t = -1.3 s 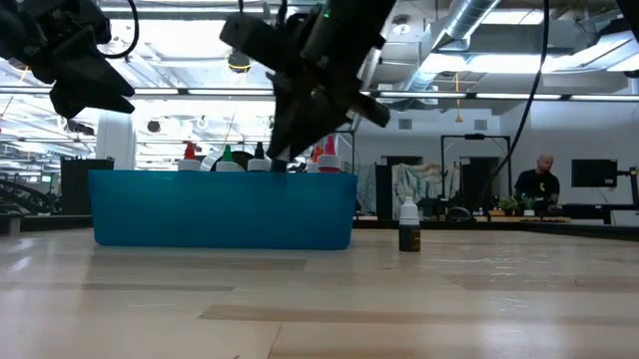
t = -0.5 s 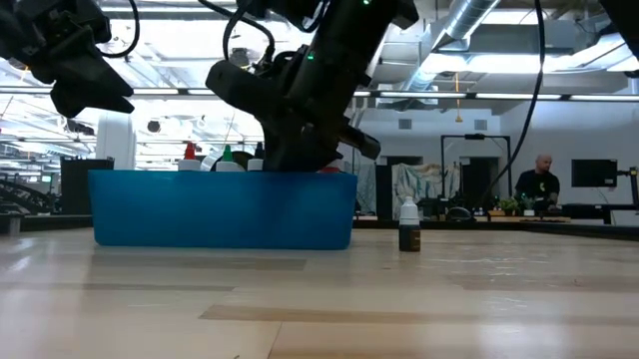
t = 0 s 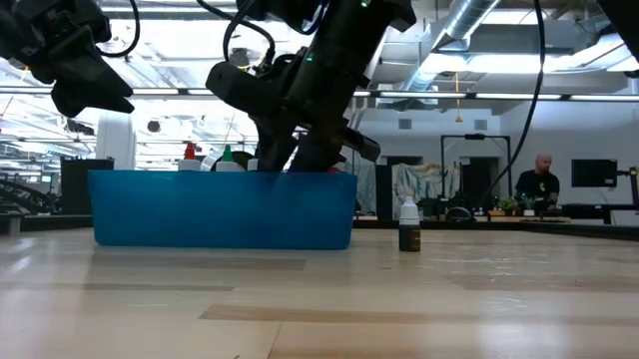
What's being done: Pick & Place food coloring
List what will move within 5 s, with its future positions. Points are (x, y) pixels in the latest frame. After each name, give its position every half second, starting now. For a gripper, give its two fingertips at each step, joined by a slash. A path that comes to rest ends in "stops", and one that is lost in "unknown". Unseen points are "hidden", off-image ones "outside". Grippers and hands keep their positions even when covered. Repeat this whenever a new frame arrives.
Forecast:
robot's left gripper: (134, 109)/(132, 95) (134, 109)/(132, 95) (131, 110)/(127, 94) (131, 109)/(128, 93) (140, 95)/(134, 80) (129, 50)/(118, 29) (133, 71)/(122, 50) (133, 74)/(123, 55) stops
robot's right gripper: (261, 194)/(280, 199) (244, 173)/(262, 179) (343, 123)/(352, 124) (420, 108)/(424, 107) (418, 107)/(420, 106) (437, 82)/(440, 86) (414, 112)/(418, 117) (409, 128)/(415, 143) (413, 189)/(418, 193) (404, 229)/(410, 227) (409, 233)/(413, 231)

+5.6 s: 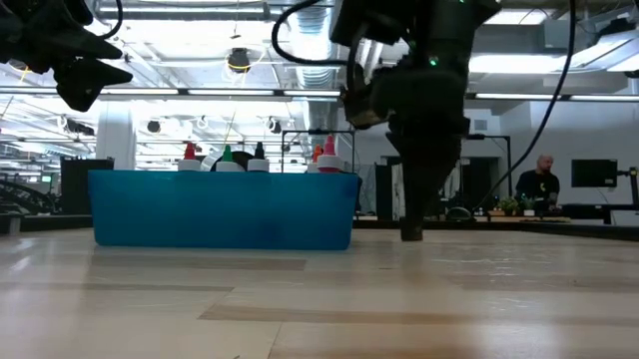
small dark food coloring bottle with white cap: (411, 215) (386, 126) hidden hidden hidden hidden hidden hidden hidden hidden hidden
robot's left gripper: (131, 77)/(122, 57) (131, 79)/(122, 59) (130, 78)/(121, 58) (131, 74)/(121, 53) (131, 77)/(121, 56) (130, 78)/(120, 57) (125, 64)/(110, 40) (130, 46)/(114, 22) (132, 50)/(117, 27) (132, 51)/(118, 26) (132, 43)/(117, 20)
robot's right gripper: (416, 224)/(418, 224) (394, 132)/(395, 136) (331, 91)/(333, 94) (307, 84)/(307, 84) (302, 102)/(302, 102) (256, 101)/(256, 101) (322, 68)/(322, 68) (411, 59)/(412, 59) (460, 72)/(460, 72) (459, 107)/(459, 107) (445, 108)/(445, 108)

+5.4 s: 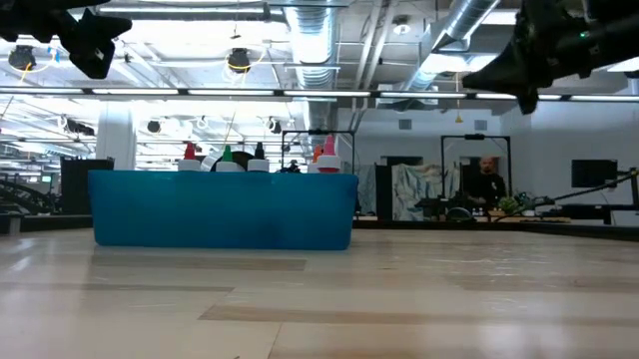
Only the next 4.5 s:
robot's left gripper: (131, 24)/outside (143, 37)/(127, 14) (148, 51)/(130, 28) (150, 59)/(133, 39) (150, 72)/(133, 54) stops
robot's right gripper: (459, 84)/(459, 84) (497, 75)/(497, 75) (499, 102)/(499, 102) (507, 124)/(507, 125) stops

